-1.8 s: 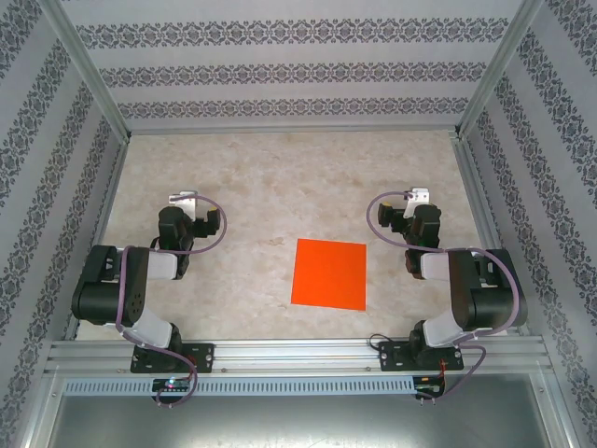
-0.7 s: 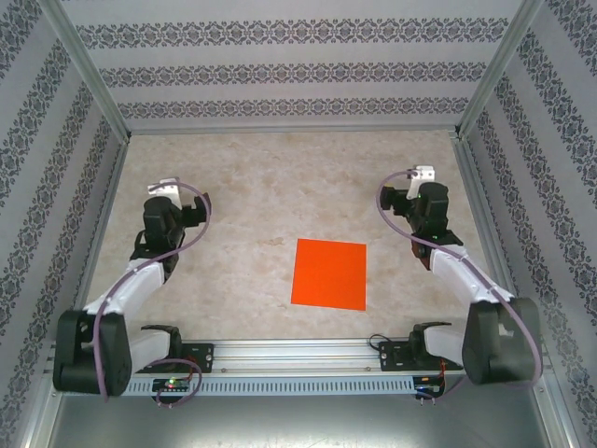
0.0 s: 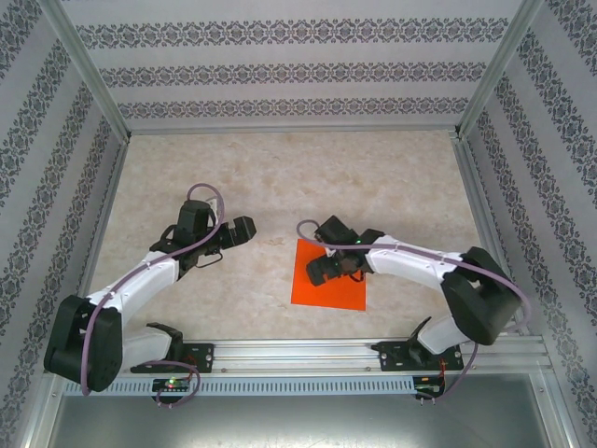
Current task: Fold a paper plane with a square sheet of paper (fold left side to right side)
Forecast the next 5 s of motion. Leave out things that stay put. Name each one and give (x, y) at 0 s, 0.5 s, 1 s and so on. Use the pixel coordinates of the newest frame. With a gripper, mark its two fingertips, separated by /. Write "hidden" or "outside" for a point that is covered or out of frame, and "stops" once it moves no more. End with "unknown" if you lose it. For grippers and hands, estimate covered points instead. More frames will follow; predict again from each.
orange square paper sheet: (329, 273) (321, 266) (303, 251) (293, 243) (293, 243) (293, 242) (294, 241) (293, 240) (291, 241) (314, 208) (312, 198)
robot's left gripper: (227, 235)/(253, 227) (222, 230)/(249, 222) (220, 233)/(247, 223) (238, 234)/(260, 224) (277, 244)/(293, 238) (268, 250)/(285, 244) (268, 256)/(281, 252) (268, 255)/(281, 251) (266, 253)/(281, 249) (243, 214)/(262, 206) (270, 184)/(280, 191)
robot's right gripper: (317, 273)/(345, 262) (307, 274)/(335, 263) (280, 249)/(306, 239) (289, 230)/(317, 221) (310, 227)/(338, 223) (295, 221)/(322, 215) (296, 225)/(323, 218) (290, 237)/(315, 231) (296, 237)/(310, 234) (311, 206)/(317, 206) (317, 191)/(319, 188)

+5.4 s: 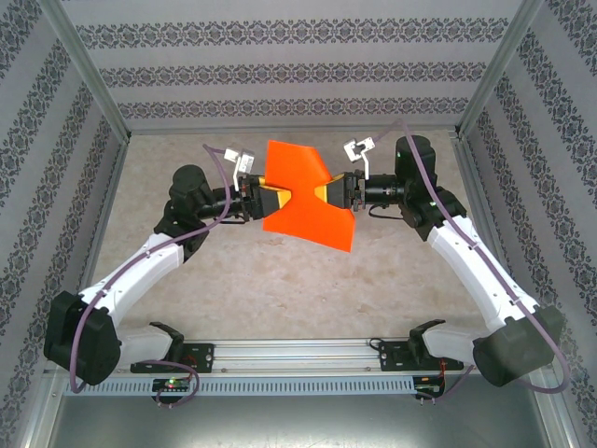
orange square paper sheet: (306, 194) (307, 203) (296, 243) (293, 249) (290, 251) (297, 250) (301, 249) stops
robot's left gripper: (288, 187)/(291, 195) (287, 203)/(288, 203) (279, 239)/(279, 239) (274, 246)/(274, 246) (271, 249)/(271, 249) (278, 237)/(291, 234) (296, 241)/(304, 239) (300, 240)/(304, 239) (300, 240)/(304, 239) (283, 235)/(297, 233) (281, 251)/(296, 249)
robot's right gripper: (316, 192)/(318, 189) (333, 195)/(345, 193) (339, 219)/(359, 220) (318, 241)/(319, 241) (316, 246)/(316, 246) (314, 246)/(315, 247) (320, 239)/(322, 240) (311, 232)/(320, 237) (308, 242)/(309, 242) (317, 246)/(317, 246) (319, 249)/(319, 249)

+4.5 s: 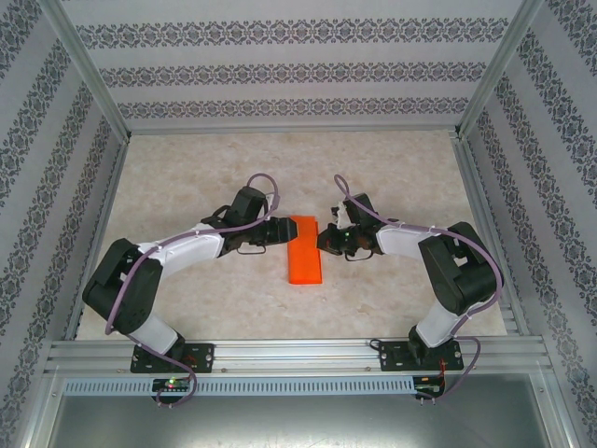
robot's left gripper: (283, 235)/(297, 233) (281, 251)/(296, 249) stops
robot's right gripper: (316, 246)/(317, 246) (319, 249)/(319, 249) (318, 246)/(322, 248) (335, 234)/(346, 238) (336, 233)/(351, 238) (336, 232)/(352, 237) (336, 232)/(352, 237) (335, 231)/(350, 236) stops

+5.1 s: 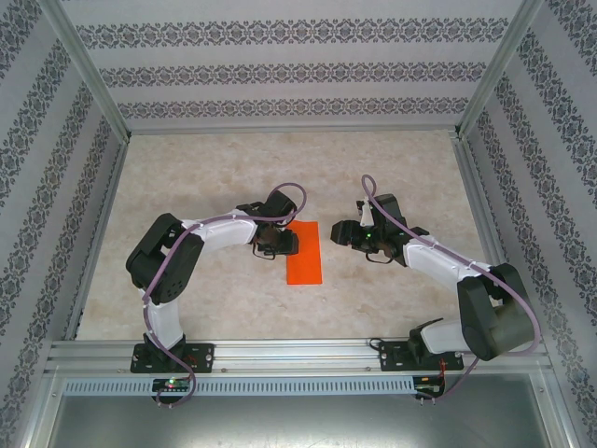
robot's left gripper: (281, 252)/(294, 251) (282, 251)/(294, 251) (282, 251)/(294, 251) (282, 252)/(294, 252) (282, 251)/(294, 252) (282, 251)/(294, 252) (282, 251)/(294, 252) (282, 251)/(294, 252) (282, 251)/(294, 251) (284, 240)/(301, 240) (298, 248)/(307, 248)
robot's right gripper: (333, 234)/(347, 239) (333, 234)/(347, 239) (332, 235)/(346, 239) (332, 235)/(346, 240) (332, 235)/(346, 240) (332, 236)/(345, 240) (325, 243)/(329, 244) (315, 251)/(316, 251) stops

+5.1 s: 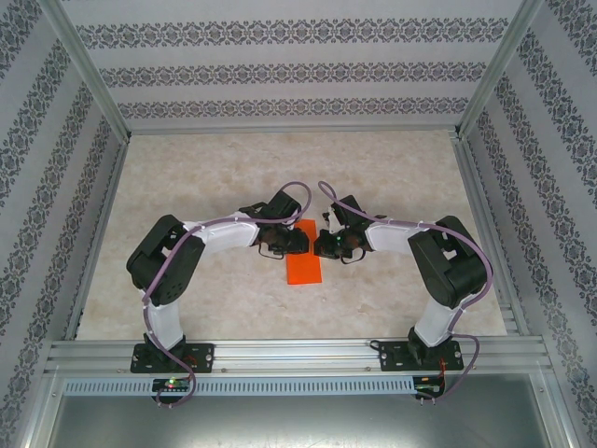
robot's left gripper: (297, 250)/(306, 250) (295, 253)/(305, 252) (296, 253)/(306, 252) (296, 250)/(307, 249) (295, 252)/(306, 251) (292, 254)/(303, 253) (291, 254)/(301, 253) (282, 242)/(289, 241) (294, 248)/(299, 247) (280, 243)/(284, 242) (288, 234)/(293, 234)

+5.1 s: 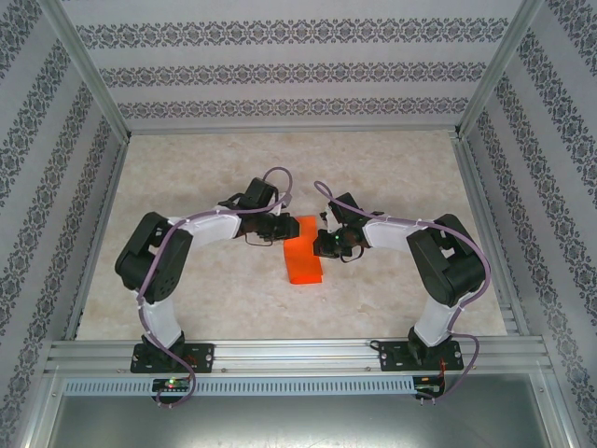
robot's left gripper: (294, 234)/(299, 234) (292, 239)/(297, 238) (279, 225)/(284, 224) (282, 223)/(285, 222) (291, 227)/(294, 227) (291, 215)/(293, 214) (282, 215)/(286, 215) (295, 243)/(298, 243) stops
robot's right gripper: (316, 254)/(316, 254) (316, 254)/(316, 254) (316, 254)/(316, 254) (316, 254)/(316, 254) (316, 254)/(316, 254) (316, 254)/(316, 254) (316, 254)/(316, 254) (316, 254)/(316, 254) (318, 253)/(318, 253) (307, 232)/(307, 232) (306, 233)/(306, 233)

